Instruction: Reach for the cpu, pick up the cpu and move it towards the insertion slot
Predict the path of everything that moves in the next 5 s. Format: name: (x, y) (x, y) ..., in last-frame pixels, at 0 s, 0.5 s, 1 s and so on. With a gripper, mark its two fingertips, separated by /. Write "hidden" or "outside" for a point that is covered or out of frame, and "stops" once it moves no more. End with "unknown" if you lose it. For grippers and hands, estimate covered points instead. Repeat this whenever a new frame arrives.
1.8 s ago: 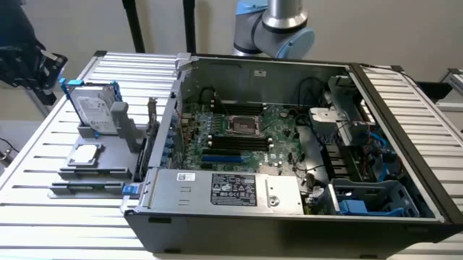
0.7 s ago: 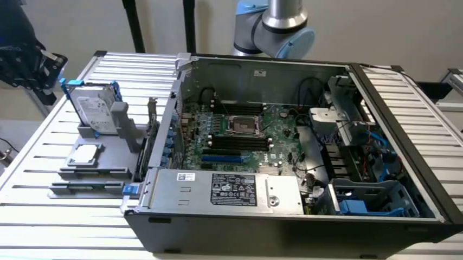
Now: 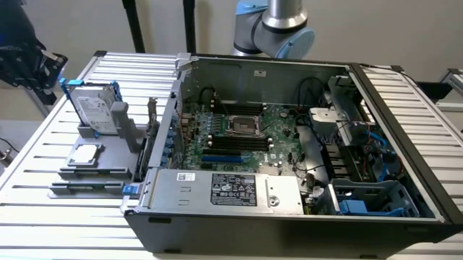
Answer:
gripper: (52, 103)/(51, 103) (53, 103)/(53, 103) (55, 103)/(55, 103) (57, 101)/(57, 101) (58, 100)/(57, 100) (64, 101)/(52, 101) (70, 102)/(48, 102) (75, 105)/(46, 105) (77, 109)/(48, 109) (79, 113)/(50, 113) (81, 118)/(52, 118)

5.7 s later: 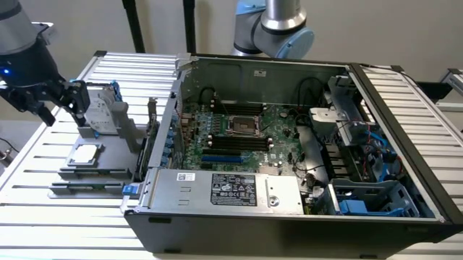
gripper: (82, 125)/(54, 125) (83, 129)/(55, 129) (85, 133)/(57, 133) (86, 136)/(59, 136) (88, 139)/(61, 139) (89, 142)/(63, 142) (91, 144)/(64, 144) (92, 147)/(66, 147) (94, 149)/(69, 150) stops

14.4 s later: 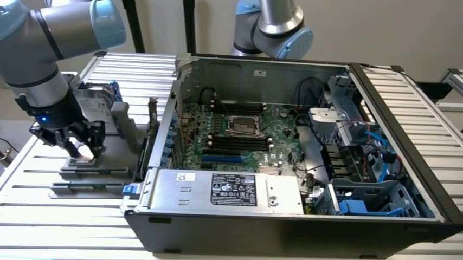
silver square CPU: (85, 153) (84, 152) (82, 148) (79, 142) (77, 135) (74, 129) (73, 122) (77, 114) (83, 106) (92, 98) (102, 91)
gripper: (96, 155)/(76, 155) (96, 154)/(76, 154) (94, 151)/(74, 151) (91, 146)/(70, 146) (88, 139)/(66, 139) (86, 132)/(63, 132) (87, 125)/(63, 125) (91, 117)/(67, 117) (98, 109)/(73, 109) (107, 101)/(81, 100) (117, 94)/(90, 93)

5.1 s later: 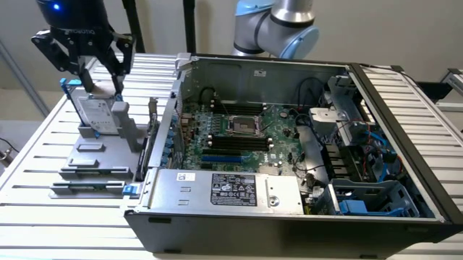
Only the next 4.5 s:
silver square CPU: (103, 90) (116, 88) (129, 86) (142, 84) (155, 82) (168, 81) (182, 80) (195, 79) (208, 78) (216, 77)
gripper: (119, 93)/(93, 92) (132, 89)/(105, 88) (145, 86)/(118, 86) (158, 84)/(131, 84) (171, 83)/(144, 83) (185, 83)/(158, 82) (198, 83)/(171, 82) (211, 83)/(185, 82) (224, 82)/(199, 81) (234, 80)/(210, 79)

